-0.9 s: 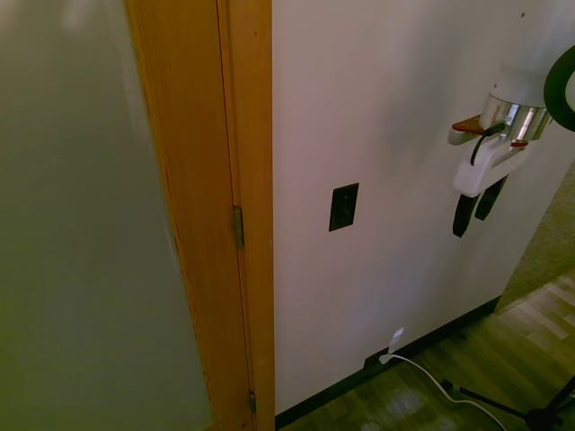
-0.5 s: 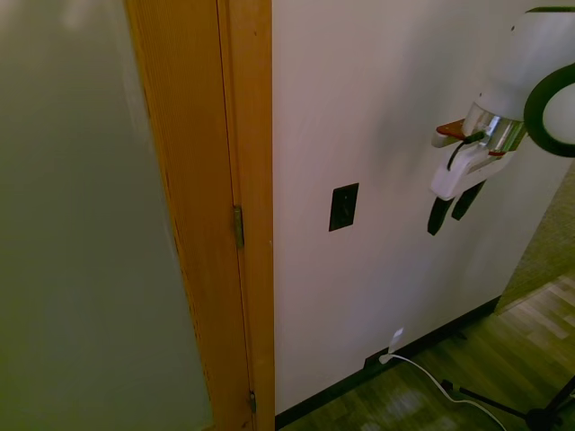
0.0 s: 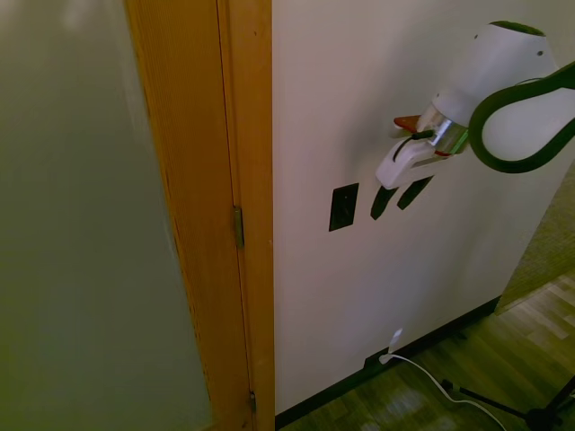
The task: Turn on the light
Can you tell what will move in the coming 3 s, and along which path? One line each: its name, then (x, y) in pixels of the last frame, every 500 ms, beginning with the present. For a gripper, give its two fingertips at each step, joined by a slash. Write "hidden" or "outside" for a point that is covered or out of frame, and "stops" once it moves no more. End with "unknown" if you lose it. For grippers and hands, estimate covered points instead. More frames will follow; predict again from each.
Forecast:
robot gripper: (374, 219)/(401, 209) (361, 218)/(386, 210) (349, 217)/(372, 212) (337, 215)/(358, 213) (342, 217)/(349, 216) (342, 215)/(348, 215) (352, 216)/(358, 218)

